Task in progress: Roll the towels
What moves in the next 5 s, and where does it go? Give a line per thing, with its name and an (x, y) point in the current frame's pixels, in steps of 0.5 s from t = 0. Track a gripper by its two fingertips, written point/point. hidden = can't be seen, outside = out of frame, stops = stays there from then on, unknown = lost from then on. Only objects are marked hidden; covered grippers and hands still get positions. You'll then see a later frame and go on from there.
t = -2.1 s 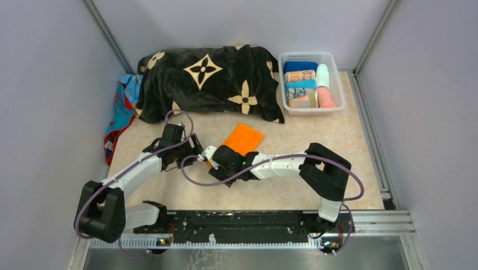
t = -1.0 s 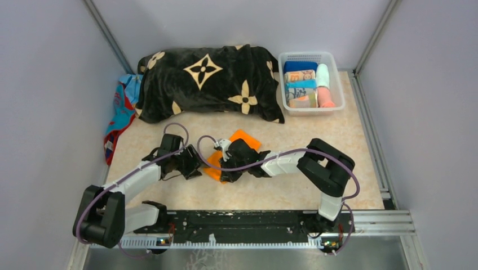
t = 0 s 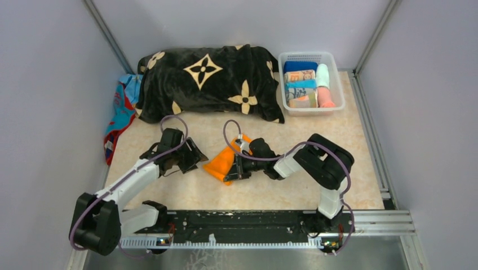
robot's left gripper: (198, 166)/(207, 159) (199, 180)/(208, 173) (208, 174)/(215, 169) (212, 171)/(218, 166) (212, 171)/(218, 166) (211, 171)/(217, 166) (211, 171)/(215, 167) (211, 171)/(215, 167) (211, 171)/(215, 167) (211, 170)/(217, 165) (197, 171)/(209, 162)
robot's right gripper: (224, 179)/(225, 179) (228, 180)/(228, 180) (228, 179)/(229, 180) (221, 171)/(228, 168) (223, 182)/(229, 177) (228, 179)/(234, 173) (226, 179)/(232, 172) (221, 182)/(226, 174) (224, 180)/(229, 173) (227, 176)/(228, 174) (222, 181)/(222, 181)

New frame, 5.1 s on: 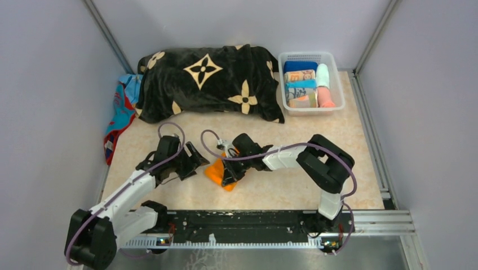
orange towel: (226, 169) (231, 165) (234, 164) (236, 161) (236, 159) (235, 159) (232, 160) (229, 164) stops
robot's left gripper: (196, 172)/(208, 162) (204, 180)/(214, 171) (212, 176)/(218, 170) (214, 174)/(220, 168) (215, 173)/(221, 168) (214, 173)/(221, 166) (202, 172)/(213, 162) (205, 176)/(214, 167) (209, 173)/(217, 166) stops
robot's right gripper: (223, 184)/(223, 183) (229, 181)/(229, 181) (230, 179)/(231, 180) (227, 174)/(234, 168) (230, 185)/(235, 175) (231, 179)/(234, 173) (222, 180)/(223, 178) (224, 178)/(225, 178) (228, 173)/(233, 171) (223, 180)/(229, 172) (227, 180)/(231, 171)

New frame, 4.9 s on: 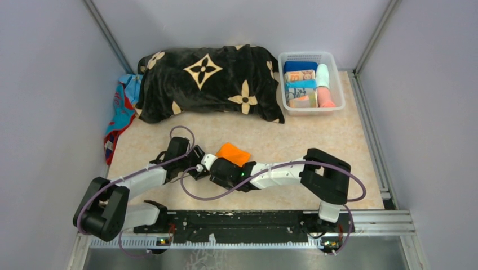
orange towel: (229, 161) (222, 163) (219, 168) (220, 166) stops
robot's left gripper: (210, 172)/(217, 164) (201, 176)/(211, 165) (198, 177)/(208, 165) (205, 170)/(211, 163) (206, 168)/(212, 162) (206, 168)/(212, 162) (204, 169)/(213, 160) (198, 174)/(208, 163) (207, 170)/(214, 163) stops
robot's right gripper: (227, 180)/(232, 171) (223, 174)/(225, 171) (222, 180)/(223, 179) (223, 175)/(226, 175) (222, 169)/(230, 159) (220, 179)/(226, 166) (223, 175)/(224, 172) (221, 177)/(222, 175) (221, 175)/(226, 172) (224, 173)/(233, 162) (222, 176)/(228, 163)

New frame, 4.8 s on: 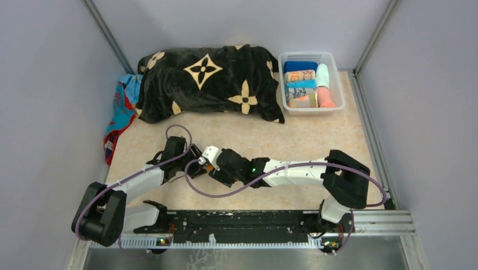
orange towel: (221, 165) (222, 163) (220, 164) (219, 167) (218, 170) (218, 173) (219, 173) (228, 174) hidden hidden (303, 71)
robot's left gripper: (206, 170)/(213, 163) (205, 170)/(213, 162) (200, 171)/(210, 160) (205, 169)/(212, 162) (208, 168)/(212, 164) (208, 168)/(212, 164) (209, 168)/(214, 163) (195, 161)/(207, 152) (170, 130)/(186, 123) (165, 128)/(184, 122) (162, 131)/(180, 125)
robot's right gripper: (222, 175)/(228, 163) (223, 175)/(227, 164) (223, 172)/(225, 168) (220, 179)/(222, 176) (222, 180)/(230, 167) (216, 180)/(222, 164) (218, 177)/(221, 169) (229, 177)/(231, 172) (264, 136)/(266, 131) (306, 81)/(309, 76) (306, 75)/(307, 71)

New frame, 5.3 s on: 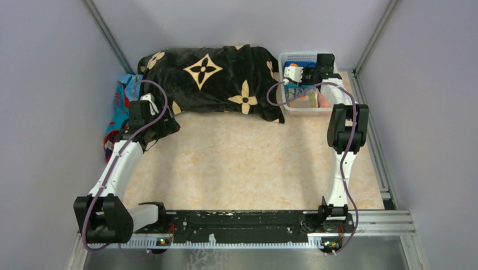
red and turquoise patterned towel: (119, 122) (119, 122) (119, 122) (119, 122) (119, 122) (119, 120) (120, 115) (122, 112) (124, 112) (130, 119) (165, 138)
robot's left gripper: (161, 133)/(178, 126) (162, 133)/(179, 126) (163, 133)/(180, 126) (163, 133)/(180, 127) (163, 133)/(180, 126) (162, 129)/(180, 122) (140, 136)/(154, 123) (117, 137)/(128, 123) (117, 130)/(127, 120) (129, 129)/(129, 129) (175, 155)/(175, 155)
robot's right gripper: (303, 78)/(303, 73) (300, 88)/(301, 83) (300, 90)/(301, 80) (301, 91)/(303, 73) (302, 93)/(305, 74) (296, 83)/(315, 66) (291, 103)/(312, 98) (283, 106)/(301, 100) (280, 109)/(297, 102) stops

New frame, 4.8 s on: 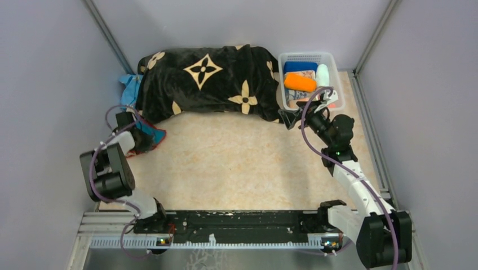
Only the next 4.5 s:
red and turquoise patterned towel: (143, 136) (206, 143) (247, 149) (250, 151) (250, 151) (250, 150) (254, 141) (252, 135) (248, 140) (250, 145)
robot's left gripper: (155, 145)/(155, 145) (212, 158)/(212, 158) (231, 152)/(241, 152) (207, 168)/(222, 168) (203, 172)/(219, 172) (204, 174)/(219, 174) (213, 165)/(214, 165) (190, 121)/(194, 120) (175, 156)/(190, 151) (200, 152)/(212, 148)
robot's right gripper: (280, 109)/(296, 102) (274, 117)/(291, 111) (268, 136)/(284, 131) (272, 159)/(285, 157) (274, 162)/(282, 161) (277, 149)/(277, 149) (280, 128)/(280, 128) (296, 95)/(296, 95) (306, 144)/(307, 144) (307, 149)/(307, 149)

